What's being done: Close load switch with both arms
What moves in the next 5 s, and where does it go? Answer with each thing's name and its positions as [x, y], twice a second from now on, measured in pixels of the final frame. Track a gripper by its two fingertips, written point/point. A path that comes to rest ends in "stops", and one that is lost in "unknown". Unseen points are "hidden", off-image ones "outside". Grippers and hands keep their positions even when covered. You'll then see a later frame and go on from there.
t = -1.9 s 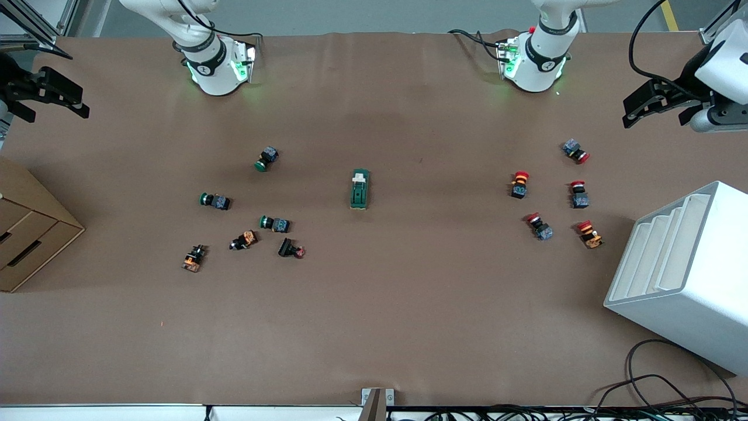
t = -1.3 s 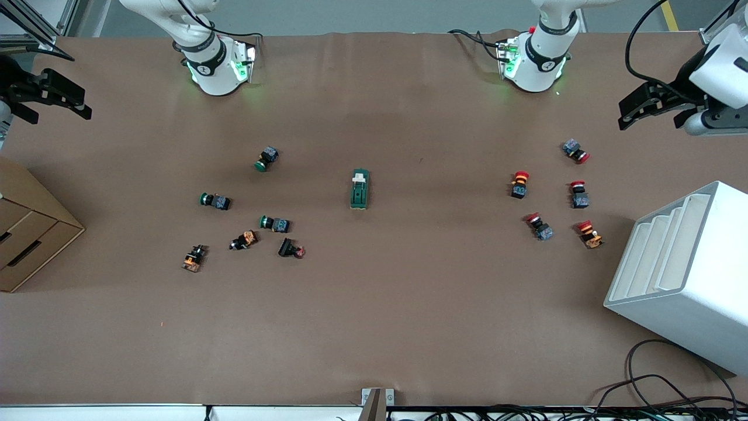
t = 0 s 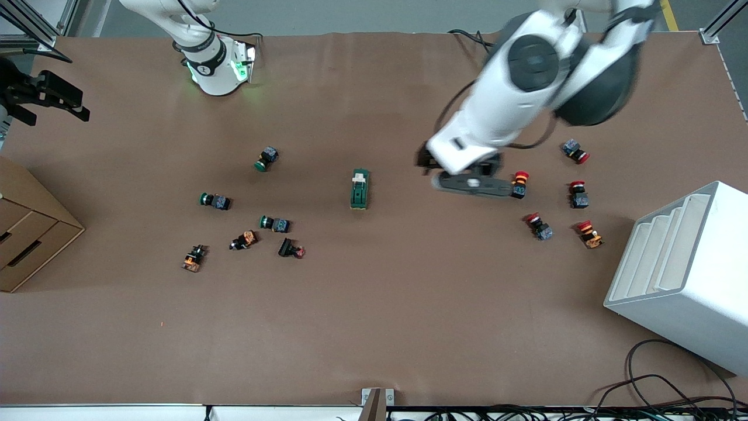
robot's left gripper: [429, 172]/[470, 178] [362, 172]/[397, 176] [351, 167]/[381, 171] [352, 156]/[380, 159] [350, 155]/[378, 159] [355, 165]/[383, 165] [351, 167]/[379, 168] stops
robot's right gripper: [37, 121]/[87, 117] [60, 155]/[105, 152] [63, 187]/[107, 186] [60, 190]/[102, 192] [91, 185]/[129, 200] [183, 174]/[208, 204] [273, 176]/[286, 208] [330, 168]/[336, 197] [350, 171]/[354, 198] [358, 169]/[362, 195] [356, 177]/[360, 202]

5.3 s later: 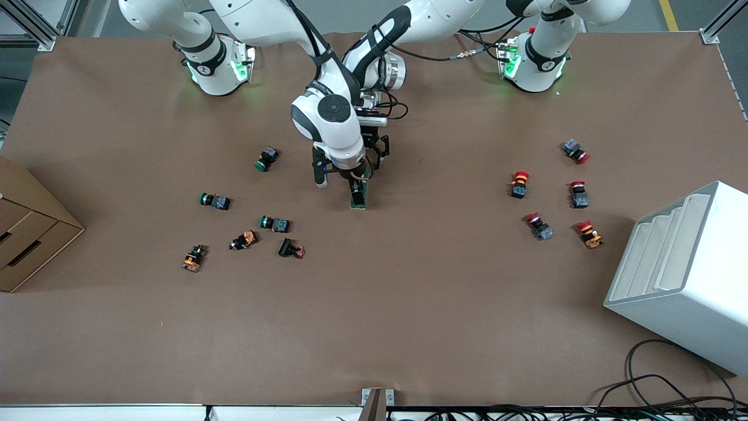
robot's left gripper: [350, 167]/[377, 169] [350, 167]/[377, 169] [350, 167]/[377, 169] [350, 167]/[377, 169] [350, 167]/[377, 169] [350, 167]/[377, 169] [350, 167]/[377, 169] [349, 167]/[377, 169] [349, 167]/[377, 169] [349, 174]/[377, 174] [342, 185]/[371, 181]
robot's right gripper: [357, 177]/[360, 203] [358, 189]/[360, 214] [359, 199]/[360, 225] [356, 205]/[357, 232] [356, 208]/[357, 234] [329, 219]/[337, 248] [253, 233]/[277, 257] [153, 227]/[188, 237] [86, 212]/[128, 214] [35, 200]/[79, 202] [23, 195]/[69, 197]

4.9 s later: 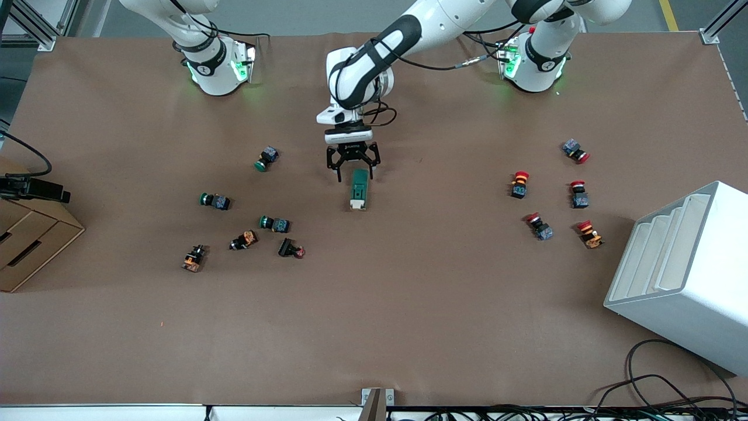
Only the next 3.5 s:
robot's left gripper: [342, 182]/[371, 179] [341, 187]/[370, 183] [340, 186]/[372, 180] [366, 190]/[404, 181] [462, 202]/[507, 191] [605, 168]/[660, 167] [646, 127]/[698, 129] [643, 114]/[695, 116]
robot's right gripper: [21, 195]/[66, 198] [33, 184]/[78, 185] [23, 163]/[71, 163] [31, 145]/[79, 143] [23, 130]/[72, 128] [20, 121]/[70, 119] [27, 123]/[76, 120] [29, 122]/[78, 119]

